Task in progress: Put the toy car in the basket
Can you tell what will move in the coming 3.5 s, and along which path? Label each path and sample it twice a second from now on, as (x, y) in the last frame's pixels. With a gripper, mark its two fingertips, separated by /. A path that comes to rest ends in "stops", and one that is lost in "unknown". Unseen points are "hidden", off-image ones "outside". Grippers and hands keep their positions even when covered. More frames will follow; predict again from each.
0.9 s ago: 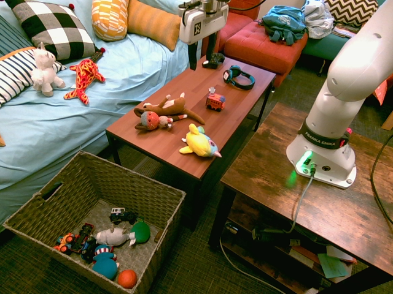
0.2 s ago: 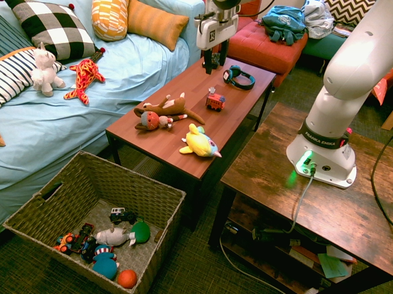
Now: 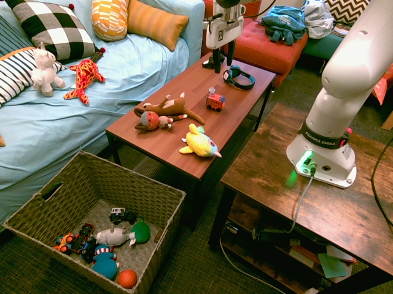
red toy fire truck: (216, 101) (216, 101) (216, 101) (216, 101) (216, 101) (216, 100) (197, 91) (148, 137)
robot gripper: (217, 73)/(229, 65) (221, 82)/(230, 75) (215, 97)/(224, 90) (210, 103)/(219, 95) (209, 105)/(216, 95) (209, 102)/(214, 93) (190, 92)/(196, 81) (140, 145)/(147, 125)

